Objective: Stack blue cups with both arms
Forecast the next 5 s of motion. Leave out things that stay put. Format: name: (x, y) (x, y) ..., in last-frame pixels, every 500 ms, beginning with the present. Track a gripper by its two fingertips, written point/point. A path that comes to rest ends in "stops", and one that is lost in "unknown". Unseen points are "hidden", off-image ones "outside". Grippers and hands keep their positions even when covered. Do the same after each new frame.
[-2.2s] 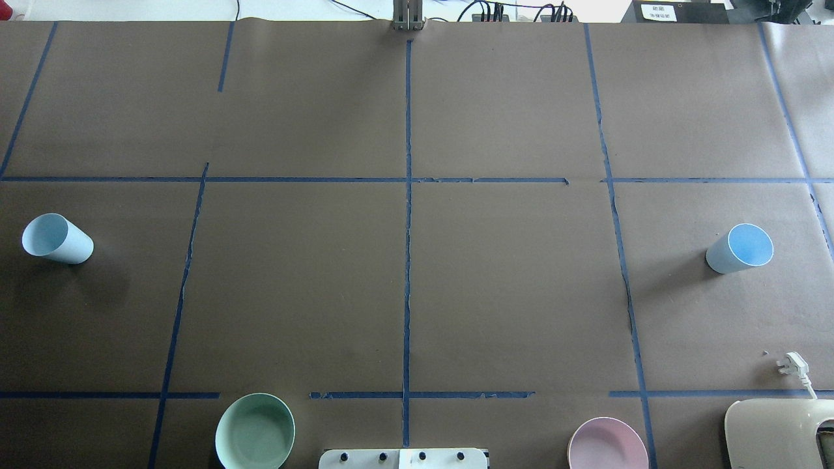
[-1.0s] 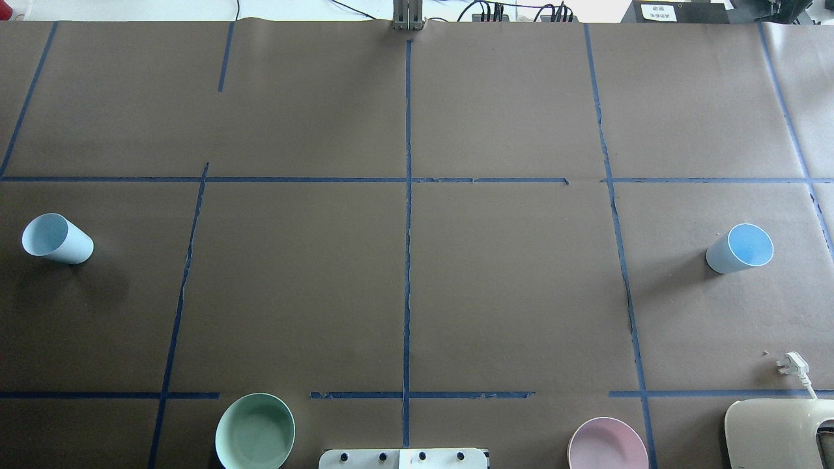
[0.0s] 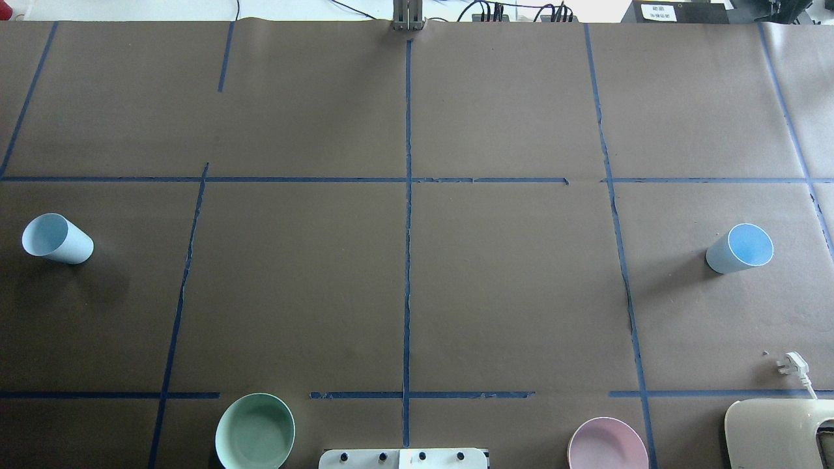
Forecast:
pale blue cup: (57, 238) (57, 238) (57, 238) (57, 238) (59, 238) (72, 234) (84, 229) (235, 231) (364, 235) (405, 243) (411, 246)
robot's left gripper: outside outside outside outside/(19, 229) outside/(41, 241) (16, 253)/(45, 252) (55, 243)/(57, 242) (201, 207)/(203, 206) (344, 246)/(346, 246) (390, 251)/(391, 251) (384, 255)/(386, 254)

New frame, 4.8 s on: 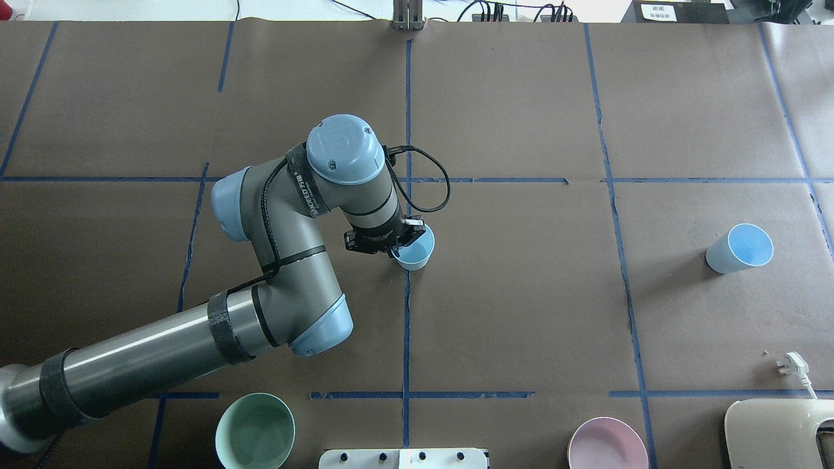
blue cup: (740, 249) (740, 249) (740, 249) (740, 249) (740, 249) (740, 249) (738, 246) (734, 241) (667, 223) (553, 197) (465, 209)
robot's left gripper: (388, 253)/(390, 253) (378, 256)/(387, 254) (347, 252)/(397, 239) (265, 240)/(325, 227) (144, 231)/(214, 226) (85, 235)/(160, 233) (81, 235)/(156, 233) (76, 233)/(152, 230) (14, 227)/(91, 232) outside outside
robot's right gripper: outside outside outside outside (761, 208)/(802, 210) (729, 228)/(769, 228) (719, 244)/(755, 243) (729, 247)/(735, 247) (706, 205)/(707, 205) (595, 172)/(596, 172) (461, 224)/(463, 224)

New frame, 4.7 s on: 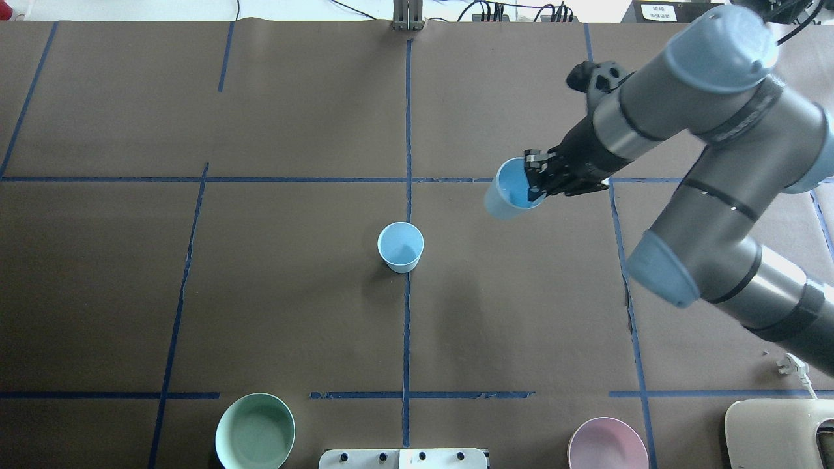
blue cup: (515, 188) (439, 220) (407, 236) (402, 243) stops
robot's right gripper: (536, 189)/(538, 189) (445, 233)/(447, 233) (415, 230)/(417, 231) (410, 230)/(418, 231) (394, 225)/(436, 231) (445, 198)/(498, 208) (582, 161)/(632, 162) (752, 163)/(797, 153) (824, 179)/outside outside outside

